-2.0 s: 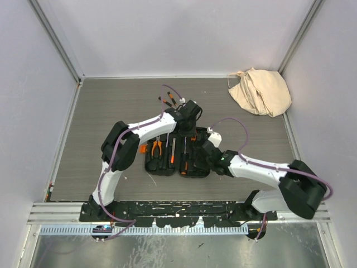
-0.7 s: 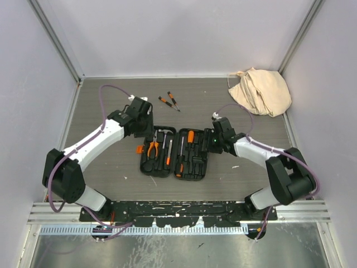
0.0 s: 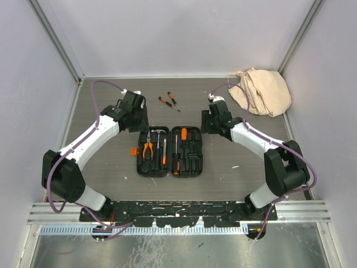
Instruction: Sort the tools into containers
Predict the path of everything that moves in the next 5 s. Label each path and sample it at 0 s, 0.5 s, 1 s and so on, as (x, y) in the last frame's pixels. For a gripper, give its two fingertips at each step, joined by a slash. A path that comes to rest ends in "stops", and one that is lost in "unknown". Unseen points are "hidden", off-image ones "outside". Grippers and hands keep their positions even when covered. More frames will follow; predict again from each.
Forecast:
small orange and black screwdriver: (173, 101) (173, 101) (173, 101) (174, 101) (174, 101) (183, 102) (197, 100) (190, 112) (178, 130) (178, 140) (177, 150)
robot's left gripper: (141, 129)/(148, 128) (125, 137)/(134, 136) (120, 146)/(129, 145) (119, 147)/(128, 146) (119, 148)/(128, 147) (119, 148)/(128, 147) (123, 147)/(132, 146) (131, 136)/(141, 135) (144, 131)/(156, 131) (163, 144)/(173, 148) (172, 154)/(175, 156)
robot's right gripper: (202, 129)/(212, 129) (183, 105)/(191, 104) (175, 104)/(182, 102) (173, 101)/(178, 100) (173, 102)/(176, 101) (181, 104)/(183, 104) (199, 101)/(202, 100) (196, 111)/(198, 110) (178, 141)/(179, 138) (180, 151)/(179, 148) (180, 151)/(180, 148)

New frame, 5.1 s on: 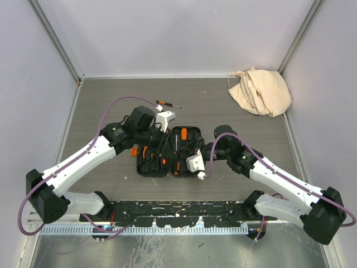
small orange and black screwdriver: (177, 151) (177, 150) (176, 143) (176, 137) (179, 132) (181, 129) (187, 139) (194, 152) (193, 158) (191, 160) (190, 160)
robot's left gripper: (173, 155)/(175, 156) (173, 155)/(174, 155) (170, 148)/(171, 149) (169, 144)/(170, 144) (172, 142)/(173, 142) (174, 141)/(175, 141) (166, 139)/(177, 143) (162, 141)/(173, 144) (162, 143)/(173, 146) stops
robot's right gripper: (180, 152)/(180, 149) (182, 157)/(179, 144) (183, 145)/(189, 135) (182, 135)/(189, 136) (179, 127)/(184, 133) (177, 130)/(178, 131) (189, 133)/(191, 135) (194, 144)/(197, 145) (191, 153)/(194, 153) (189, 155)/(192, 155) (188, 156)/(191, 156)

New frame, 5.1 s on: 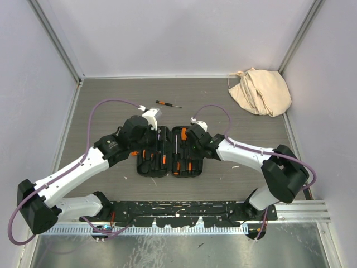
robot's left gripper: (162, 144)/(174, 147) (162, 145)/(174, 147) (172, 146)/(181, 147) (170, 151)/(178, 152) (154, 152)/(161, 152) (151, 152)/(158, 151) stops
robot's right gripper: (188, 156)/(192, 156) (189, 155)/(197, 155) (196, 154)/(204, 155) (192, 155)/(196, 155) (189, 154)/(193, 154) (191, 157)/(194, 157) (190, 157)/(193, 157) (190, 157)/(192, 157) (191, 157)/(192, 157) (191, 160)/(192, 160) (186, 157)/(188, 157)

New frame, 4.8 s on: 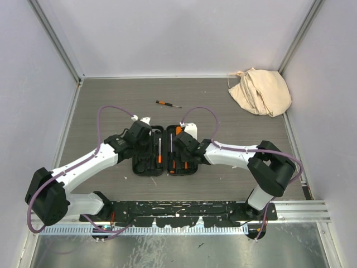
small orange and black screwdriver: (168, 104) (168, 104) (168, 104) (168, 104) (168, 104) (168, 104) (168, 105) (178, 103) (188, 101) (191, 117) (180, 151)
robot's left gripper: (151, 153)/(158, 153) (149, 152)/(156, 151) (138, 150)/(148, 149) (131, 151)/(142, 150) (128, 154)/(139, 153) (128, 155)/(139, 154) (128, 156)/(139, 155) (129, 156)/(140, 156) (129, 154)/(141, 153) (135, 143)/(148, 142) (145, 141)/(157, 142)
robot's right gripper: (187, 159)/(188, 159) (185, 157)/(190, 156) (183, 136)/(190, 134) (177, 115)/(184, 112) (168, 108)/(174, 103) (167, 107)/(172, 102) (168, 108)/(171, 104) (172, 108)/(173, 107) (193, 95)/(195, 94) (194, 121)/(196, 120) (180, 154)/(181, 152)

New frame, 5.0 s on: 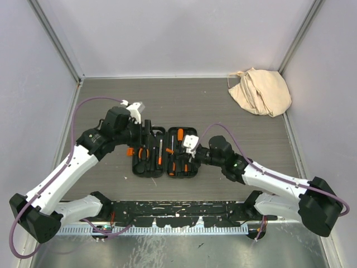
small orange and black screwdriver: (178, 155) (178, 159) (175, 157) (173, 155) (173, 150) (174, 144) (174, 142) (176, 141) (177, 141) (180, 142) (187, 144)
robot's left gripper: (147, 141)/(158, 142) (165, 149)/(174, 153) (173, 159)/(177, 162) (175, 161)/(175, 161) (171, 155)/(172, 155) (168, 150)/(169, 150) (169, 148)/(169, 149) (171, 147)/(172, 147) (172, 148)/(173, 148) (173, 149)/(173, 149) (167, 145)/(176, 149)
robot's right gripper: (179, 155)/(180, 152) (181, 159)/(181, 156) (182, 157)/(182, 154) (183, 158)/(182, 153) (183, 159)/(186, 144) (181, 149)/(190, 142) (183, 136)/(189, 138) (175, 136)/(178, 140) (177, 138)/(180, 142) (178, 138)/(179, 140) (185, 139)/(187, 140)

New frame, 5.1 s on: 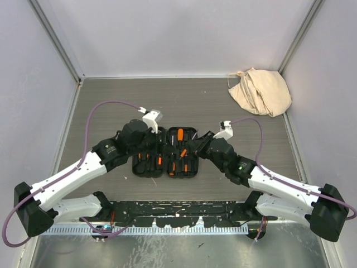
small orange and black screwdriver: (189, 145) (194, 148) (194, 153) (193, 157) (193, 160) stops
robot's left gripper: (163, 144)/(174, 148) (146, 145)/(160, 146) (145, 146)/(159, 146) (143, 147)/(158, 148) (144, 147)/(159, 148) (145, 148)/(159, 149) stops
robot's right gripper: (189, 141)/(191, 142) (194, 145)/(197, 145) (193, 152)/(196, 152) (192, 155)/(194, 154) (191, 155)/(195, 155) (190, 155)/(198, 154) (192, 153)/(196, 152) (192, 155)/(195, 154) (192, 157)/(194, 157) (192, 158)/(194, 157) (192, 160)/(194, 160)

